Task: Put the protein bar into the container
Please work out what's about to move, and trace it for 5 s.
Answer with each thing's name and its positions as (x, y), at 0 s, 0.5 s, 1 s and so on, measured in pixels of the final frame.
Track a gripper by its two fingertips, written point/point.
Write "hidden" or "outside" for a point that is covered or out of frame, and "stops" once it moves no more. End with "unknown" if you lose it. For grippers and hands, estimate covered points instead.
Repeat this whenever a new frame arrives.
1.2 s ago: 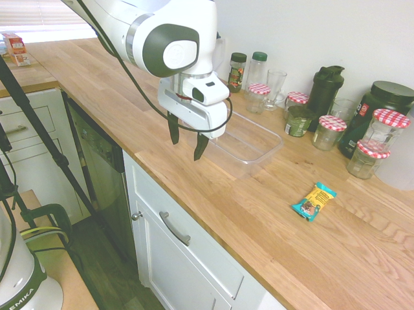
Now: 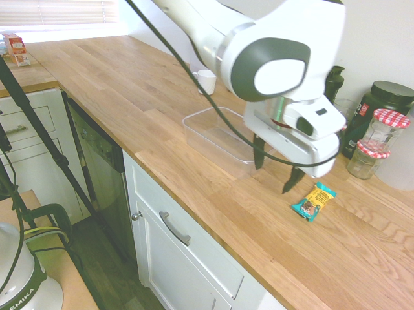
yellow and teal protein bar: (314, 201) (314, 201) (314, 201) (314, 201) (312, 200) (291, 162) (267, 119) (240, 118) (238, 129) (238, 141) (237, 152)
gripper: (285, 190)/(260, 167) (325, 203)/(298, 181) (329, 210)/(303, 188) (324, 213)/(301, 193) (318, 207)/(304, 195) (325, 181)/(314, 173) (271, 122)/(260, 117) (244, 120)/(234, 116) (244, 137)/(235, 132) (244, 146)/(235, 142) (245, 145)/(235, 140)

